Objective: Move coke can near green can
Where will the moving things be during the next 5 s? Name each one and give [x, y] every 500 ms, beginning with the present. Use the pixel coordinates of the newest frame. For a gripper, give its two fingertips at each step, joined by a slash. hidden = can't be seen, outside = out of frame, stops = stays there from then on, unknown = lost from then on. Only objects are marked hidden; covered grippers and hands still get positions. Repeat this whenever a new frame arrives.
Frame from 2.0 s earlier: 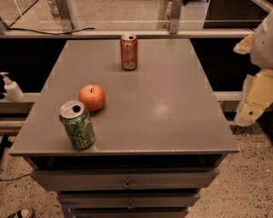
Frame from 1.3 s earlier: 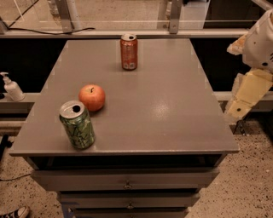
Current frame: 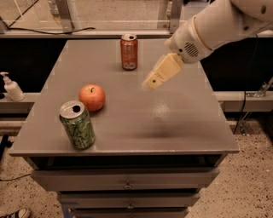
red coke can: [129, 52] [129, 52] [129, 52] [129, 52] [129, 52] [129, 52] [129, 52] [125, 53] [125, 54] [130, 56] [137, 55]
robot gripper with yellow fingers: [144, 88]/[165, 43] [120, 82]/[150, 43] [119, 81]/[146, 44] [117, 78]/[141, 45] [116, 72]/[136, 44] [113, 69]/[132, 43] [107, 63]/[125, 41] [108, 57]/[121, 43] [114, 57]/[121, 48] [120, 59]/[124, 49] [126, 58]/[131, 49]

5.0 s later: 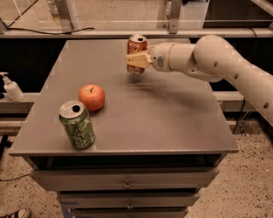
red coke can: [137, 55] [139, 63] [139, 72] [138, 81] [136, 87] [133, 93] [129, 103] [120, 113] [112, 120] [107, 123] [105, 123]
robot gripper with yellow fingers: [126, 58]/[131, 49] [128, 67]/[133, 56] [128, 78]/[133, 65] [127, 89]/[132, 72] [125, 95]/[130, 77] [123, 102]/[128, 82] [119, 113]/[124, 91] [110, 124]/[115, 101] [102, 132]/[107, 108] [97, 134]/[102, 110] [96, 136]/[100, 110]

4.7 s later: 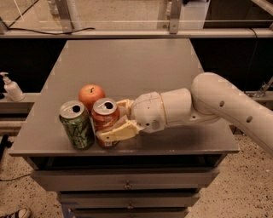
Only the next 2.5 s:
robot gripper with yellow fingers: [96, 135]/[101, 110] [96, 136]/[100, 110] [102, 148]/[105, 102] [112, 155]/[114, 91] [131, 135]/[134, 72] [149, 108]/[156, 41]

